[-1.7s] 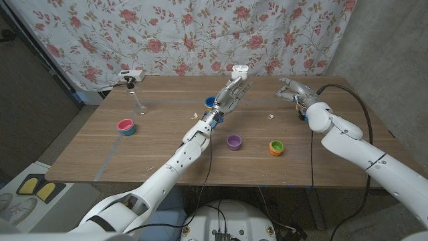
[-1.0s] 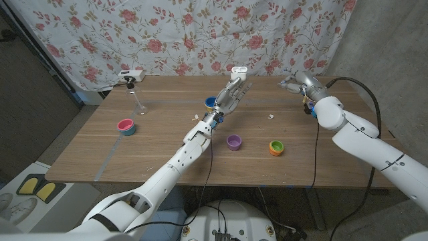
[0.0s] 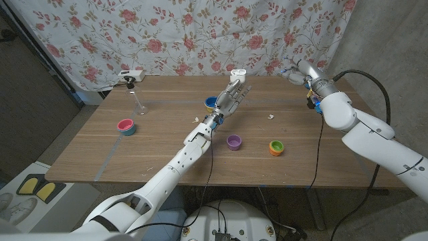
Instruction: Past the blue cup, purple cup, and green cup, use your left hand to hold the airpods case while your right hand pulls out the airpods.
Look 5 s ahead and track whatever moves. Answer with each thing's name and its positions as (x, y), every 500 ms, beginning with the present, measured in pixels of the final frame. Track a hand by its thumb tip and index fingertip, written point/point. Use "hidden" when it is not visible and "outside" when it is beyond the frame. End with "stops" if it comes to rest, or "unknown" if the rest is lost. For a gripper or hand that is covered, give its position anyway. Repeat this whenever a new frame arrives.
right robot hand: (282, 74)/(284, 70) (277, 71)/(279, 67) (272, 68)/(273, 64) (267, 66)/(269, 62) (261, 66)/(263, 62) (255, 66)/(256, 62) (248, 67)/(251, 63) (242, 68)/(245, 63) (238, 68)/(242, 64) (237, 70)/(239, 66) (235, 72)/(240, 68)

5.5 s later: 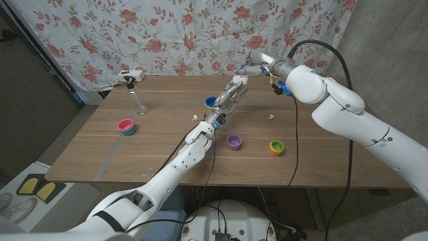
robot's right hand: (239, 70) (239, 72) (240, 72) (239, 73) (239, 74) (239, 76) (241, 77) (241, 78) stops

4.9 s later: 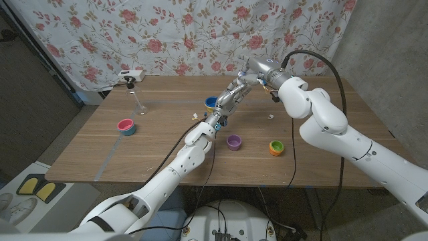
white earbud: hidden hidden hidden hidden (245, 75) (245, 75) (245, 74) (246, 73) (248, 72) (252, 72) (257, 71)
right robot hand: (239, 79)/(240, 74) (240, 78)/(241, 74) (241, 78)/(241, 74) (242, 78)/(242, 74) (243, 78)/(243, 74) (244, 78)/(243, 73) (245, 76)/(244, 72) (247, 75)/(246, 71) (249, 74)/(248, 70) (252, 74)/(252, 70) (257, 74)/(257, 69)

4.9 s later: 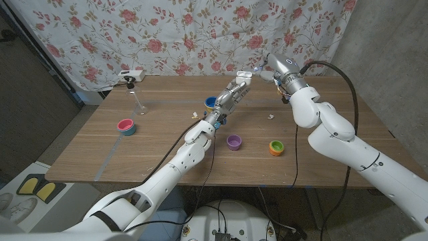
white earbud: (255, 71) (261, 72) (269, 78) (274, 85) (277, 93) (276, 98) (275, 102) (275, 104) (274, 106) (274, 108) (274, 111)
right robot hand: (256, 74)/(255, 69) (261, 74)/(261, 70) (268, 79)/(270, 76) (273, 86)/(275, 84) (275, 95)/(277, 92) (275, 100)/(276, 97) (274, 104)/(275, 101) (274, 106)/(275, 103) (273, 108)/(274, 105) (273, 110)/(273, 107) (272, 112)/(274, 109)

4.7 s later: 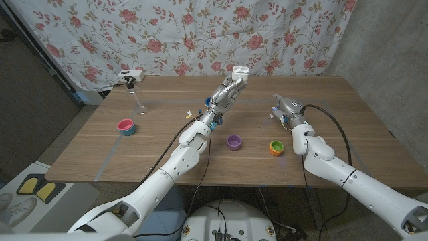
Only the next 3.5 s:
white AirPods case: (240, 74) (241, 74) (241, 74) (239, 75) (232, 76) (227, 76) (222, 77) (217, 78)
white earbud: (274, 110) (274, 112) (274, 120) (276, 125) stops
left robot hand: (241, 79)/(237, 75) (242, 80)/(238, 75) (242, 80)/(238, 76) (239, 81)/(236, 77) (233, 82)/(230, 77) (227, 82)/(224, 78) (223, 83)/(219, 79) (218, 84)/(214, 79)
right robot hand: (272, 111)/(274, 108) (272, 113)/(274, 110) (271, 114)/(275, 109) (269, 107)/(278, 96) (271, 99)/(281, 90) (274, 93)/(283, 86) (276, 86)/(284, 82) (278, 80)/(285, 78)

